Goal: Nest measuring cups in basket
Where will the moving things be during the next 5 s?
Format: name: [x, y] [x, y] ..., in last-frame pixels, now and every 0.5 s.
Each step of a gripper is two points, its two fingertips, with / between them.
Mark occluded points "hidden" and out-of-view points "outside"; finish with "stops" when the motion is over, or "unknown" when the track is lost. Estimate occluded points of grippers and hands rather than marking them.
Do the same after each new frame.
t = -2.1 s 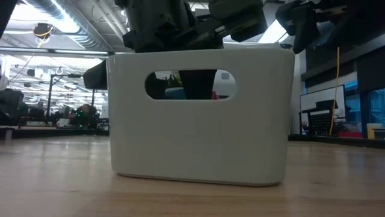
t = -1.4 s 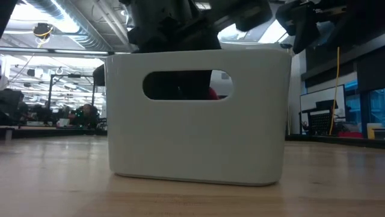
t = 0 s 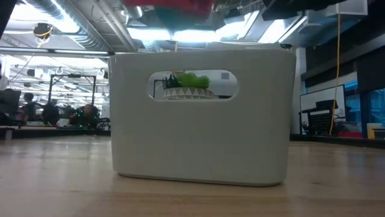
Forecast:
stack of colourful measuring cups: [171, 4] [123, 1] [117, 29] [114, 56] [114, 55] [114, 55] [114, 55] [114, 55] [97, 56] [77, 58] [57, 60]
white plastic basket: [202, 117] [202, 117] [202, 117] [202, 117] [202, 117] [202, 95] [184, 111] [180, 116] stops
robot's left gripper: outside outside [110, 43]/[110, 32] [105, 53]/[105, 42] [106, 51]/[106, 38] [106, 51]/[106, 39] [105, 51]/[105, 38] [105, 51]/[105, 38] [105, 51]/[105, 38] [105, 51]/[105, 38] [64, 41]/[65, 26]
robot's right gripper: [285, 13]/[263, 20] outside/[246, 10] [217, 21]/[204, 32] [201, 83]/[190, 89] [202, 103]/[191, 109] [204, 123]/[196, 128] [204, 124]/[197, 128] [194, 96]/[182, 102] [196, 89]/[171, 86] [213, 92]/[180, 87] [212, 98]/[181, 93]

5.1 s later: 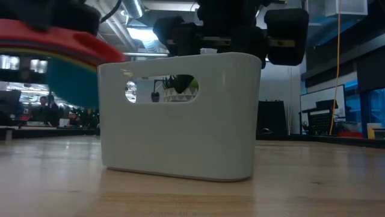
stack of colourful measuring cups: [53, 60] [51, 65] [50, 70] [50, 71] [51, 71] [52, 71] [52, 71] [57, 80] [67, 98] [79, 114] [87, 120]
white plastic basket: [180, 116] [180, 116] [180, 116] [180, 116] [196, 116] [204, 116] [202, 117] [206, 117] [216, 117] [228, 118] [228, 118]
robot's left gripper: [37, 45]/[39, 29] [0, 46]/[3, 29] [0, 46]/[3, 29] [3, 47]/[6, 30] [7, 46]/[9, 30] [7, 47]/[10, 30] [8, 47]/[10, 30] [29, 56]/[33, 41] [43, 87]/[47, 72] [52, 106]/[57, 91] [64, 116]/[73, 96]
robot's right gripper: [210, 98]/[179, 93] [203, 97]/[177, 94] [189, 82]/[177, 90] [189, 87]/[181, 97] [207, 143]/[185, 141] [220, 153]/[199, 150] [215, 153]/[202, 151] [223, 152]/[223, 152] [244, 151]/[244, 151] [251, 145]/[251, 145] [250, 144]/[250, 144]

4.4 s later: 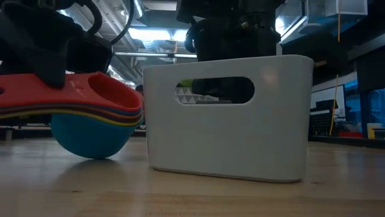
stack of colourful measuring cups: [77, 113] [85, 119] [93, 125] [94, 127] stops
green leafy sprig: hidden hidden hidden hidden hidden hidden hidden [185, 53] [183, 68] [180, 92] hidden
robot's left gripper: [48, 106]/[52, 90] [60, 115]/[67, 96] [70, 120]/[81, 95] [61, 110]/[71, 82] [43, 72]/[49, 38] [63, 52]/[66, 20] [55, 65]/[59, 34] [58, 65]/[62, 35] stops
robot's right gripper: [251, 145]/[251, 145] [251, 144]/[250, 144] [250, 144]/[249, 143] [250, 143]/[249, 143] [252, 143]/[252, 143] [262, 143]/[261, 143] [256, 121]/[256, 121] [239, 81]/[238, 81] [185, 85]/[185, 85] [188, 105]/[187, 104] [185, 103]/[184, 103]

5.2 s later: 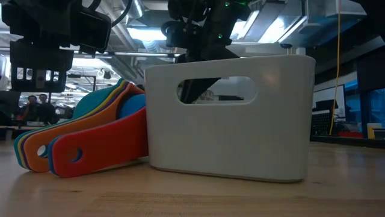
robot's left gripper: [59, 66]/[63, 36] [61, 67]/[65, 37] [61, 67]/[65, 38] [57, 77]/[62, 50] [64, 113]/[70, 97] [74, 113]/[81, 99] [75, 113]/[82, 99] [35, 87]/[43, 62] [46, 49]/[51, 17] [60, 77]/[66, 52] [65, 85]/[73, 54]
robot's right gripper: [187, 104]/[183, 102] [186, 101]/[181, 100] [179, 90]/[171, 90] [191, 86]/[178, 86] [181, 74]/[167, 75] [170, 80]/[157, 80] [165, 78]/[153, 77] [165, 87]/[153, 85] [166, 87]/[154, 86] [175, 85]/[162, 84] [175, 85]/[162, 85]

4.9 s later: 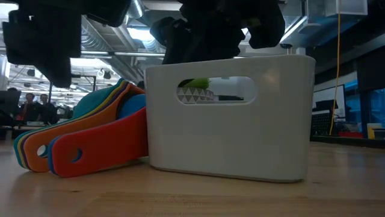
stack of colourful measuring cups: [95, 128] [95, 128] [95, 128] [95, 128] [101, 128] [102, 128] [100, 127] [99, 126] [101, 123] [94, 82] [87, 41]
robot's left gripper: [66, 83]/[74, 56] [55, 94]/[66, 49] [78, 97]/[96, 55] [85, 142]/[107, 111] [87, 156]/[110, 132] [97, 153]/[120, 131] [91, 155]/[113, 138] [91, 154]/[106, 143] [95, 151]/[103, 145] [87, 139]/[91, 134] [66, 18]/[61, 3]
robot's right gripper: [175, 86]/[162, 85] [176, 85]/[163, 85] [179, 87]/[166, 86] [183, 89]/[169, 88] [183, 89]/[169, 88] [184, 90]/[170, 89] [184, 90]/[170, 89] [185, 90]/[170, 89] [191, 80]/[177, 80] [218, 42]/[204, 44] [223, 57]/[210, 58]

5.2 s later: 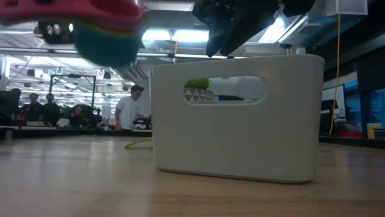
stack of colourful measuring cups: [84, 24] [77, 59] [90, 78] [87, 106] [83, 117] [76, 119] [77, 118] [85, 119] stops
robot's left gripper: [51, 17]/[45, 3] [48, 41]/[46, 27] [66, 64]/[64, 50] [56, 104]/[55, 90] [53, 110]/[52, 93] [45, 115]/[45, 92] [48, 112]/[49, 89] [61, 114]/[63, 93] [54, 119]/[58, 84] [51, 123]/[55, 83] [54, 121]/[59, 82]
robot's right gripper: [221, 57]/[209, 58] [192, 55]/[185, 55] [185, 56]/[180, 58] stops

